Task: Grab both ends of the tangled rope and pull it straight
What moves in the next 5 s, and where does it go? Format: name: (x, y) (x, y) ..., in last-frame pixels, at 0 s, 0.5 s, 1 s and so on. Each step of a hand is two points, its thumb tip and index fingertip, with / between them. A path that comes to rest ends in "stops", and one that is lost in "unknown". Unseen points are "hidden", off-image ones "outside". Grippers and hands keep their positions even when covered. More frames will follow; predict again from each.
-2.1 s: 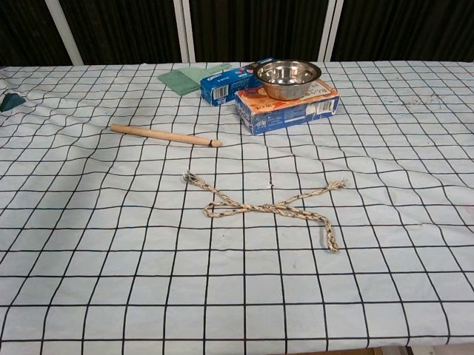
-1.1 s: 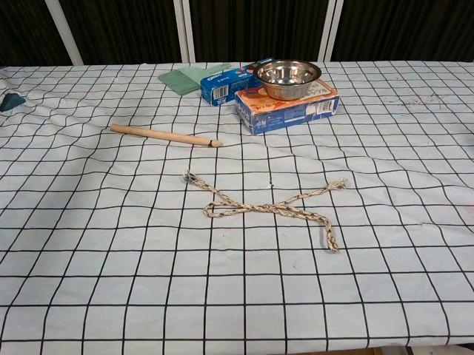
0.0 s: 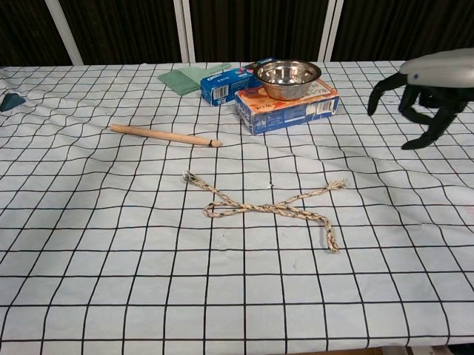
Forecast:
left robot hand: outside outside outside outside outside outside outside outside outside (42, 121)/(94, 69) (112, 150)/(161, 115)
right robot hand: (403, 147)/(370, 114) (349, 178)/(332, 157) (325, 190)/(315, 175) (319, 188)/(312, 178) (325, 190)/(322, 182) (325, 192)/(324, 185) (321, 192)/(322, 186) (321, 194)/(322, 188) (321, 192)/(323, 186) (323, 189)/(325, 183) (330, 186)/(331, 181)

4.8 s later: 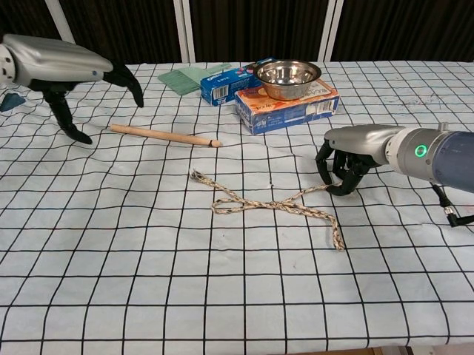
beige braided rope: (276, 205) (280, 202) (284, 200) (287, 195) (288, 193) (288, 193) (289, 192) (291, 191) stops
left robot hand: (90, 142)/(141, 105) (144, 163)/(192, 129) (157, 170)/(204, 139) (176, 174)/(212, 149) (193, 175)/(217, 158) (203, 176)/(220, 163) (210, 176)/(222, 166) (213, 176)/(222, 168) stops
right robot hand: (327, 189)/(329, 183) (333, 183)/(335, 177) (336, 180)/(339, 175) (337, 170)/(340, 165) (338, 167)/(340, 161) (337, 168)/(339, 162) (338, 167)/(341, 162) (340, 167)/(343, 162) stops

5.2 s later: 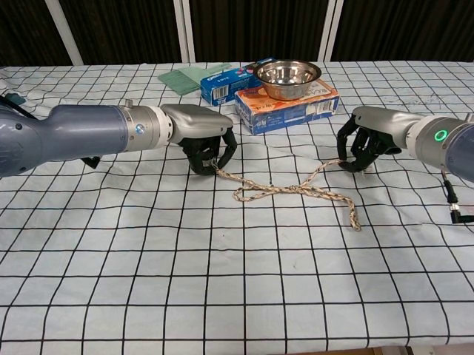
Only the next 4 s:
beige braided rope: (293, 189) (298, 159) (297, 149) (303, 157) (300, 164) (299, 158) (300, 173) (300, 179) (300, 179)
left robot hand: (214, 172)/(219, 167) (200, 152)/(205, 146) (157, 135)/(161, 130) (107, 131)/(111, 126) (87, 135)/(91, 130) (78, 143)/(81, 138) (81, 163)/(84, 158) (83, 174)/(92, 166) (70, 157)/(114, 114)
right robot hand: (340, 163)/(343, 159) (373, 149)/(376, 144) (438, 141)/(441, 135) outside outside outside outside outside outside

